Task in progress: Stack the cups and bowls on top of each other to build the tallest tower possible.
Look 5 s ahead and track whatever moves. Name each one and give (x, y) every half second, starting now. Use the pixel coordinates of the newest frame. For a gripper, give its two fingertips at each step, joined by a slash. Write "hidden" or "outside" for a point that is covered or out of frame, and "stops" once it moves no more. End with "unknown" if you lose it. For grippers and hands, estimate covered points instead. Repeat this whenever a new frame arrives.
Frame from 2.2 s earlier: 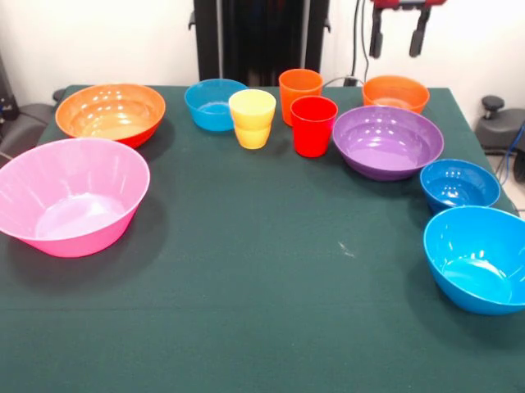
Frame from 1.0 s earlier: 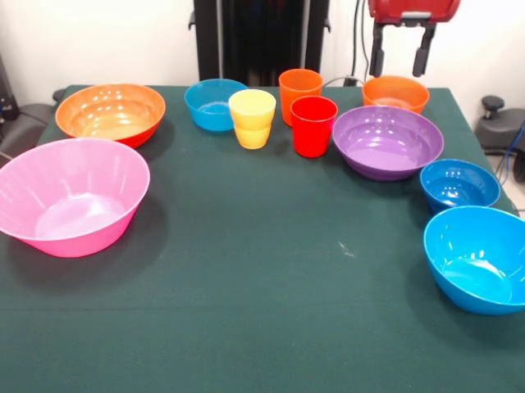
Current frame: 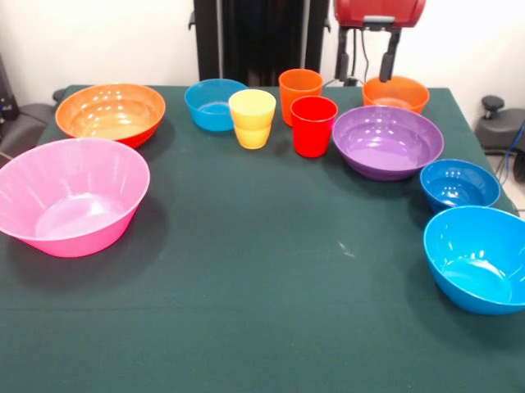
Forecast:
gripper: (384, 81)/(351, 80) (377, 80)/(344, 79) (390, 74)/(356, 73) (375, 59)/(339, 59) (365, 56)/(328, 55) (343, 50)/(306, 48) (294, 41)/(259, 39) (281, 65)/(248, 62) (279, 86)/(248, 84) (271, 80)/(241, 79) (276, 78)/(246, 77)

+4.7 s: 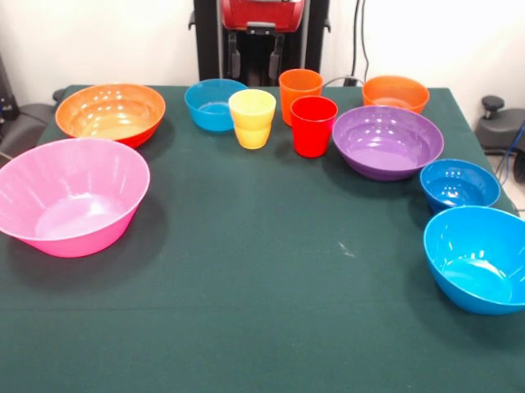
translucent blue bowl: (217, 105) (217, 105) (217, 105) (217, 105) (216, 104) (214, 103) (210, 100) stops
yellow cup: (252, 118) (252, 118) (252, 118) (252, 118) (252, 117) (251, 115) (250, 110) (241, 113) (238, 119) (243, 120) (243, 120)
gripper: (273, 77)/(243, 76) (275, 78)/(245, 78) (270, 80)/(243, 81) (265, 84)/(240, 85) (263, 91)/(238, 94) (263, 92)/(240, 96) (259, 86)/(237, 90) (262, 81)/(241, 85) (269, 73)/(248, 77) (271, 71)/(250, 76) (264, 68)/(244, 72)

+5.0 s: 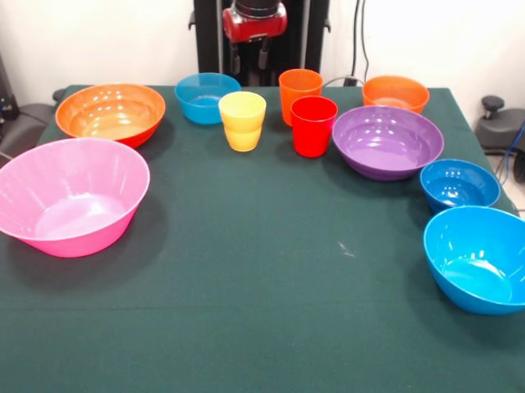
translucent blue bowl: (208, 98) (208, 98) (208, 98) (208, 98) (208, 98) (207, 98) (206, 98) (207, 96) (208, 85) (202, 87) (196, 78)
gripper: (264, 68)/(244, 72) (251, 66)/(231, 69) (246, 64)/(225, 67) (250, 70)/(230, 73) (253, 84)/(232, 88) (246, 96)/(225, 99) (241, 93)/(221, 96) (242, 89)/(222, 92) (238, 88)/(228, 90) (230, 87)/(228, 87) (229, 78)/(229, 78)

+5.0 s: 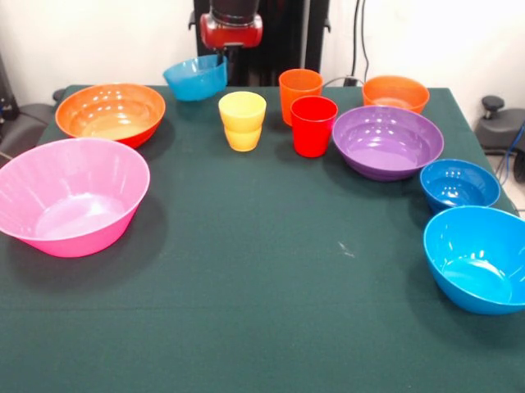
translucent blue bowl: (196, 78) (197, 52) (210, 39) (235, 54) (252, 96) (248, 137) (241, 165) (232, 179) (233, 173) (238, 166) (253, 171)
gripper: (229, 78)/(229, 78) (230, 56)/(230, 56) (246, 37)/(246, 37) (283, 56)/(283, 56) (298, 100)/(298, 100) (292, 148)/(292, 148) (287, 177)/(287, 177) (276, 194)/(276, 194) (275, 186)/(275, 186) (275, 178)/(275, 178) (292, 183)/(292, 183)

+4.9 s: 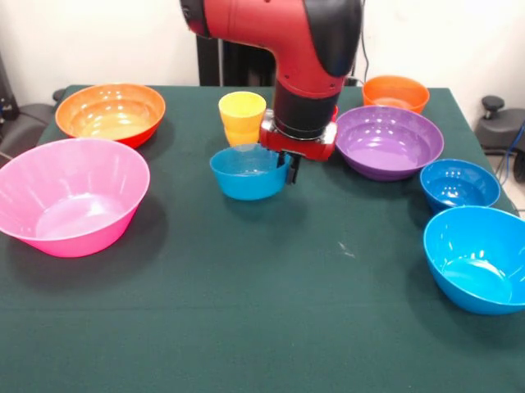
translucent blue bowl: (250, 171) (265, 173) (260, 177) (252, 183) (248, 183) (241, 171) (236, 166) (235, 172) (235, 179) (236, 183) (237, 185)
gripper: (286, 183)/(286, 183) (302, 184)/(302, 184) (297, 189)/(297, 189) (289, 193)/(289, 193) (287, 203)/(287, 203) (286, 183)/(286, 183) (274, 177)/(274, 177) (273, 185)/(273, 185) (271, 192)/(271, 192) (284, 196)/(259, 190) (291, 194)/(265, 187)

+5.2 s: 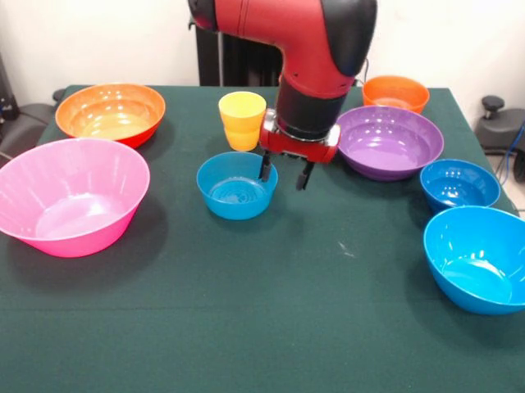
gripper: (296, 190)/(269, 183) (304, 171)/(276, 165) (283, 158)/(257, 151) (270, 139)/(246, 131) (281, 124)/(254, 116) (284, 116)/(257, 109) (280, 112)/(255, 104) (278, 116)/(253, 107) (275, 122)/(251, 113) (272, 121)/(248, 112) (259, 118)/(236, 108)

